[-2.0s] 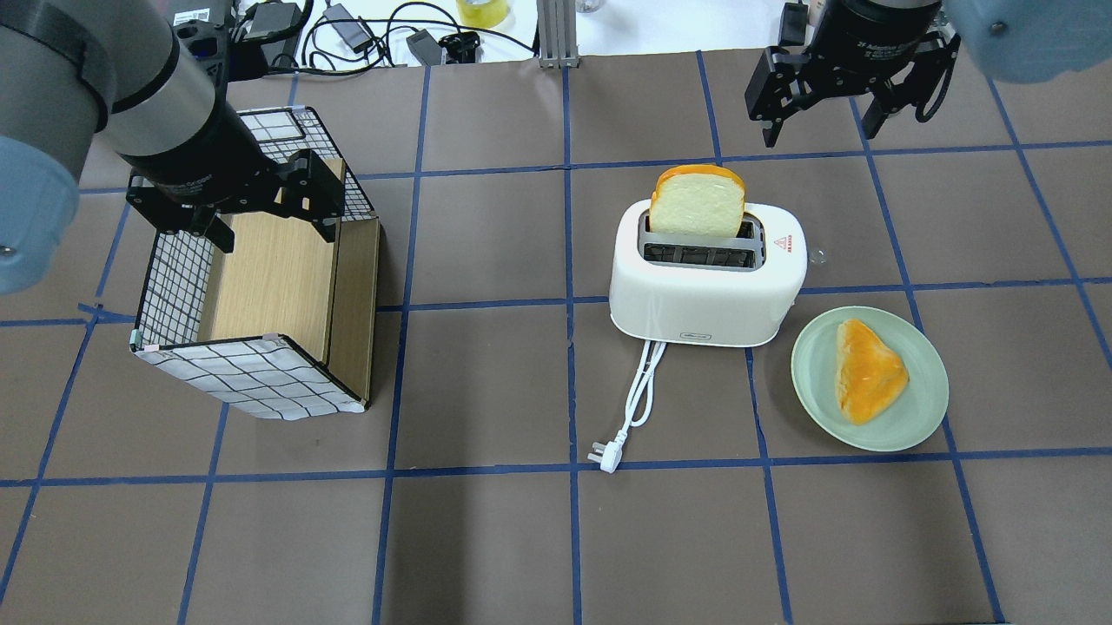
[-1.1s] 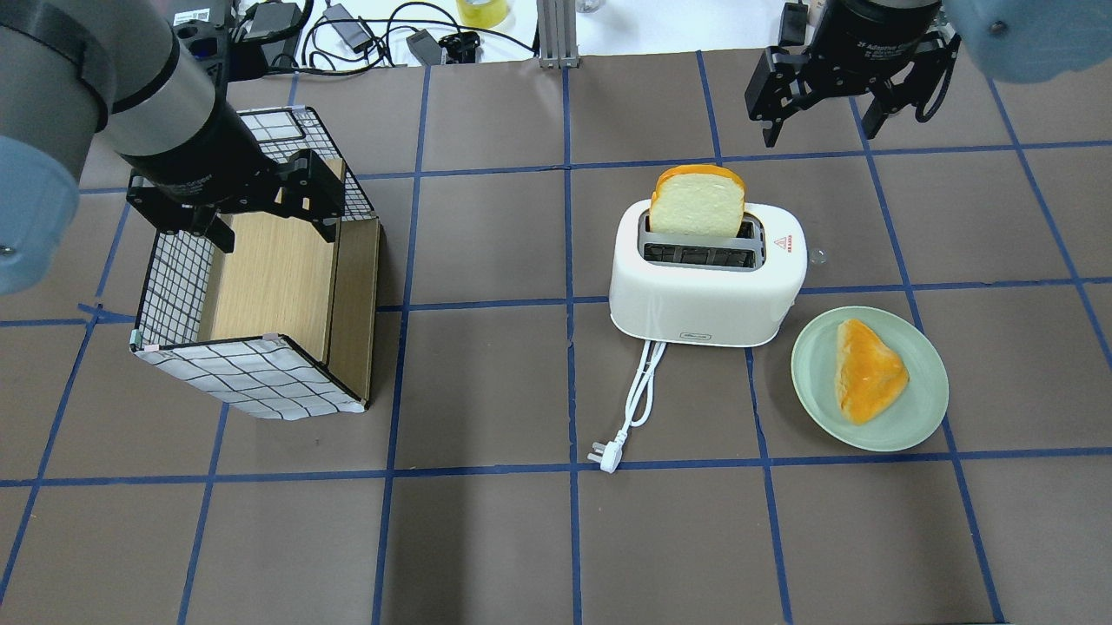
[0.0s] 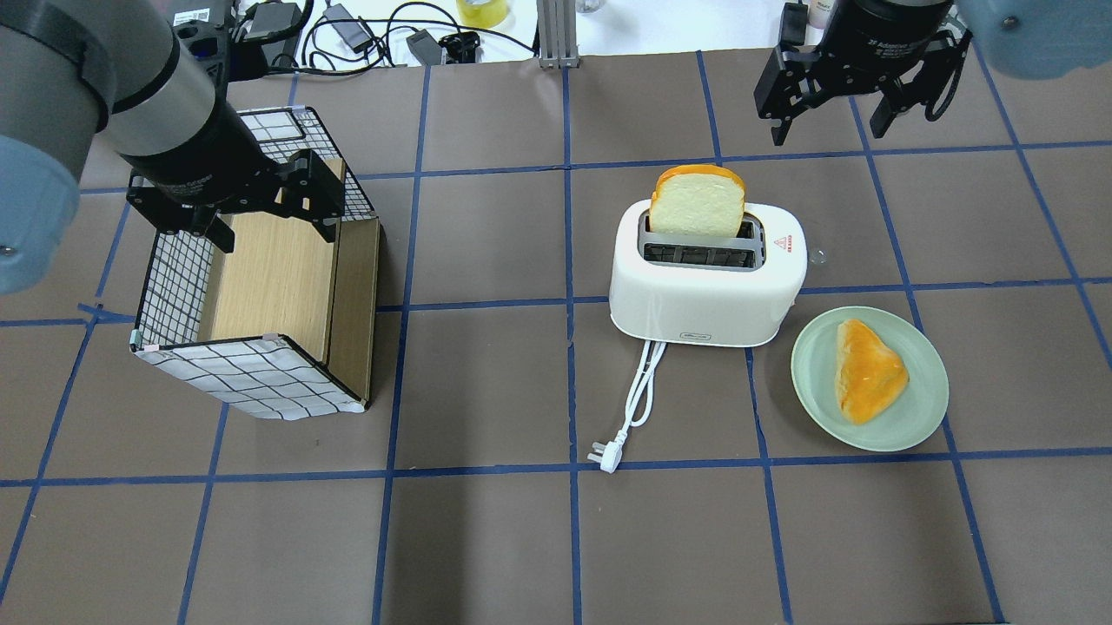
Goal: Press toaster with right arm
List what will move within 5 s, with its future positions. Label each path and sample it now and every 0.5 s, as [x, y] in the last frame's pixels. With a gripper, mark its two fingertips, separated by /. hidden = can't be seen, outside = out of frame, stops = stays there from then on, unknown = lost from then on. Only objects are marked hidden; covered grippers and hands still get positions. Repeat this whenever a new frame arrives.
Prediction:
robot's right gripper: [780, 138]/[871, 131] [781, 139]/[872, 132] [781, 139]/[872, 132] [800, 136]/[889, 128] [808, 136]/[890, 132] [822, 146]/[870, 144] [838, 157]/[848, 158] [846, 168]/[846, 168] [838, 180]/[838, 180] [840, 211]/[840, 211] [830, 237]/[830, 237]

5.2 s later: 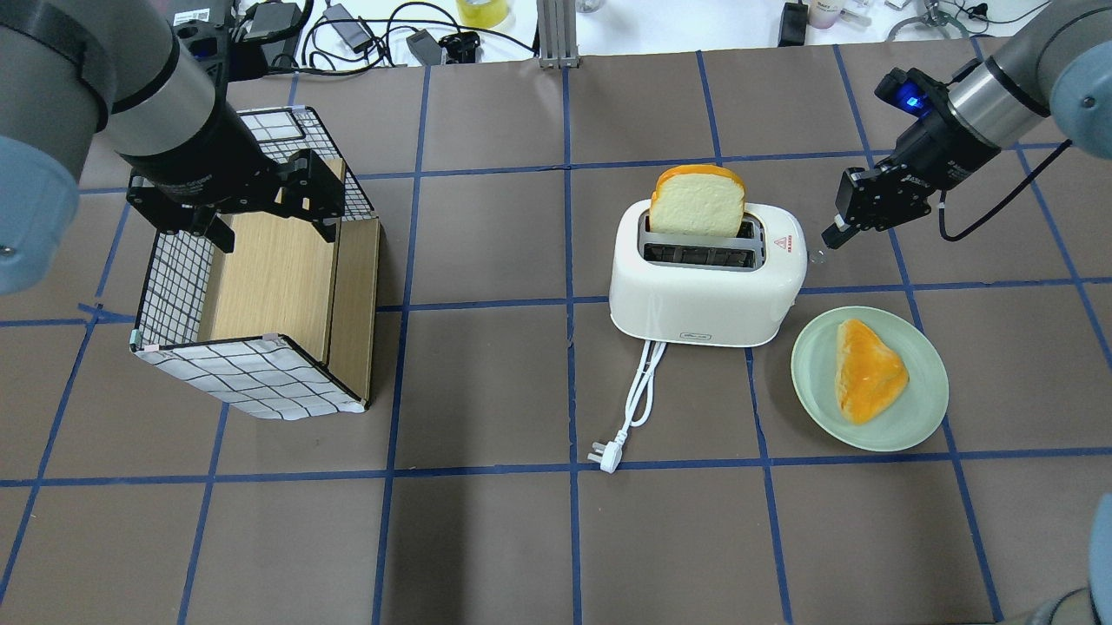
slice of white bread: [697, 205] [697, 205] [697, 205] [697, 213] [696, 225] [696, 233] [701, 246] [698, 218] [697, 205] stops
robot's right gripper: [828, 241]/[828, 241] [815, 247]/[816, 247] [814, 249]/[814, 249] [813, 250]/[813, 250] [808, 258]/[809, 258] [805, 266]/[805, 266] [801, 276]/[801, 276] [827, 250]/[827, 250] [854, 229]/[856, 230] [901, 186]/[910, 188] [920, 137]/[988, 140]

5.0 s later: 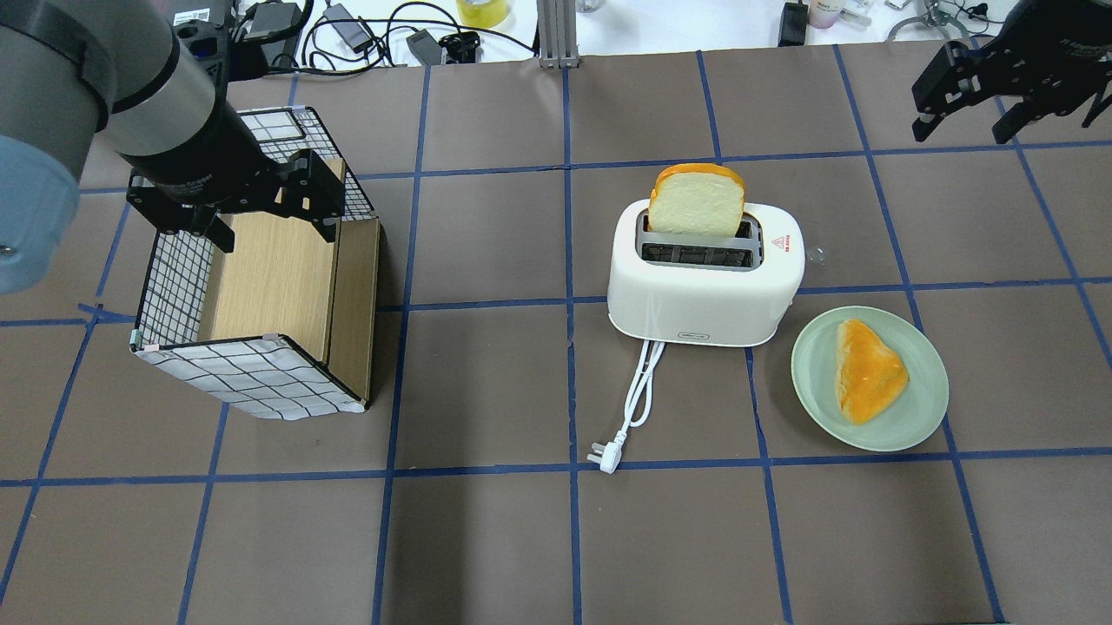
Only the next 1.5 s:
robot's right gripper: [919, 134]/[992, 137] [866, 119]/[957, 122] [786, 118]/[876, 119] [768, 131]/[856, 124]

